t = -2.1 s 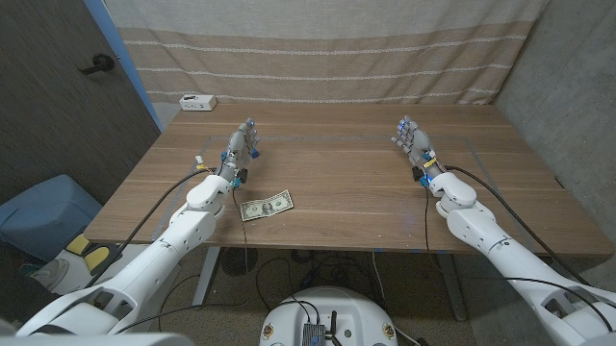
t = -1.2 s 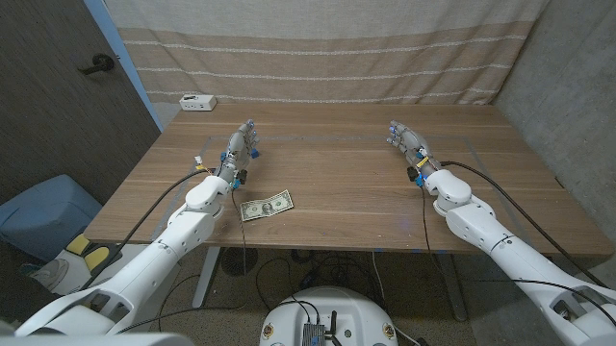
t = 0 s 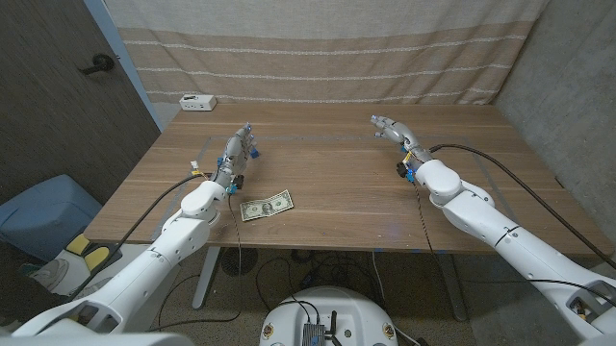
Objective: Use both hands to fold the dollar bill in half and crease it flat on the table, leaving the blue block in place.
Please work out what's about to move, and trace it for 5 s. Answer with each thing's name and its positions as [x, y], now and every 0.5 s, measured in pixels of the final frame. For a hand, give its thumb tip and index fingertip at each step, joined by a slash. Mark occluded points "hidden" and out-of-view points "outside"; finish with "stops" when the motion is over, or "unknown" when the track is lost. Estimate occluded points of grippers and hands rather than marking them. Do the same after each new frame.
right robot hand: [383, 130]/[372, 117] [377, 130]/[365, 116] [369, 130]/[358, 117] [362, 130]/[351, 118] [356, 130]/[344, 119] [349, 131]/[338, 119] [340, 132]/[332, 121] [327, 135]/[323, 124] [317, 140]/[314, 130] [310, 147]/[307, 136] [304, 153]/[301, 143]

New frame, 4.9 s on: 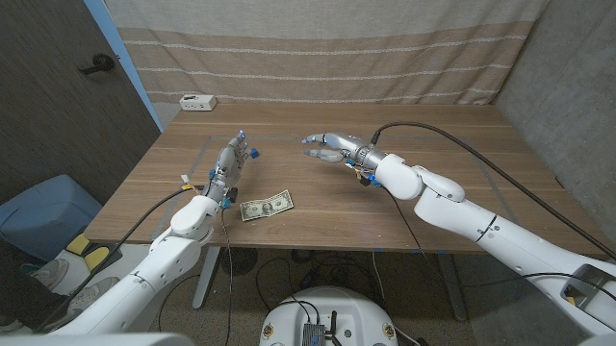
left robot hand: [238, 140]/[242, 132] [237, 143]/[240, 133] [237, 145]/[240, 135] [237, 147]/[240, 137] [235, 150]/[238, 140] [232, 156]/[237, 145] [228, 162]/[235, 152] [223, 169]/[233, 158] [218, 177]/[228, 167] [212, 183]/[222, 175] [206, 190]/[213, 182]
right robot hand: [305, 152]/[302, 141] [300, 160]/[295, 149] [294, 168]/[288, 157] [290, 174]/[283, 164] [286, 180]/[278, 172] [285, 186]/[276, 179] [284, 191]/[275, 185] [283, 196]/[275, 190] [285, 200]/[277, 196] [287, 204]/[279, 202] [288, 205]/[281, 203]

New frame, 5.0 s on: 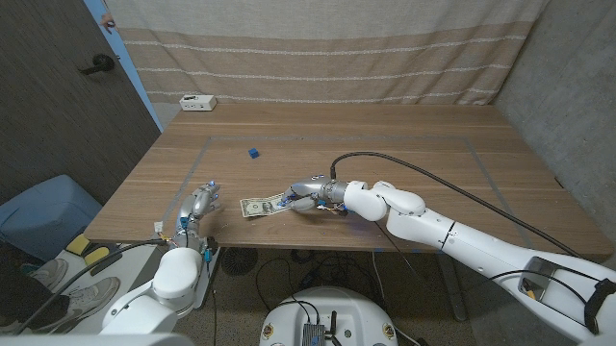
dollar bill: [267, 205] [267, 205] [267, 205] [268, 204] [270, 202] [274, 202] [276, 200] stops
left robot hand: [206, 190]/[213, 182] [211, 199]/[223, 193] [213, 199]/[228, 193] [215, 197]/[231, 190] [218, 193]/[235, 186] [221, 186]/[240, 180] [227, 177]/[244, 172] [233, 173]/[250, 167] [241, 171]/[259, 164] [250, 169]/[271, 161] [255, 172]/[275, 166]
human hand: [111, 34]/[102, 25] [108, 32]/[94, 26] [103, 34]/[87, 31] outside outside outside outside outside outside outside outside

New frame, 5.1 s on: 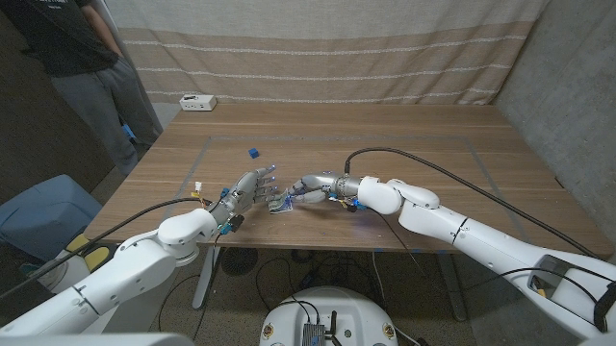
left robot hand: [256, 173]/[275, 167] [258, 172]/[276, 166] [260, 170]/[278, 165] [262, 169]/[278, 164] [263, 168]/[279, 164] [263, 168]/[279, 163] [264, 166]/[281, 161] [273, 163]/[286, 164] [269, 164]/[274, 170] [271, 166]/[270, 175] [273, 173]/[271, 182]

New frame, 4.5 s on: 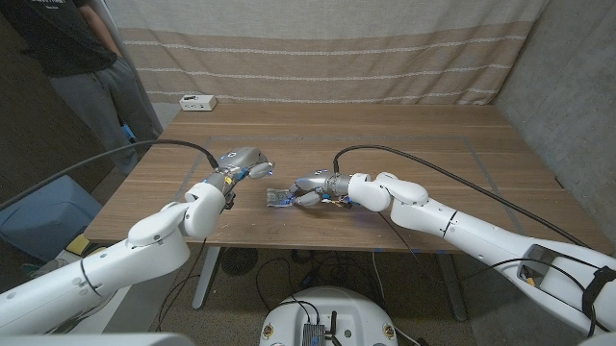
left robot hand: [271, 166]/[270, 175] [273, 173]/[271, 182] [275, 179]/[271, 189] [276, 184]/[272, 194] [277, 187]/[272, 197] [278, 187]/[272, 198] [282, 183]/[275, 193] [284, 181]/[276, 191] [282, 185]/[274, 195] [281, 189]/[271, 200] [280, 192]/[269, 203]

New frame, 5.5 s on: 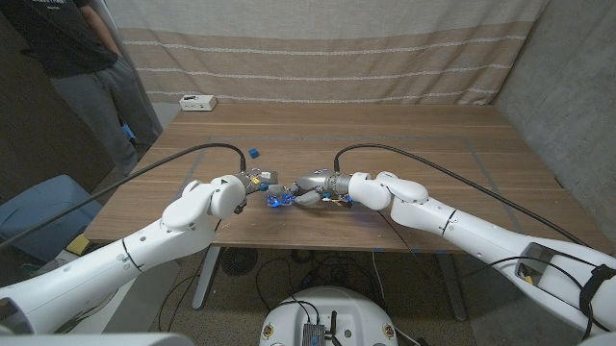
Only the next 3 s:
left robot hand: [284, 189]/[274, 202] [288, 179]/[285, 192] [287, 172]/[289, 178] [285, 166]/[292, 164] [283, 158]/[292, 149] [281, 147]/[284, 133] [278, 140]/[277, 124]
right robot hand: [293, 200]/[288, 198] [294, 199]/[288, 197] [294, 194]/[286, 190] [293, 182]/[283, 175] [297, 169]/[287, 161] [306, 160]/[299, 151] [313, 156]/[307, 145]

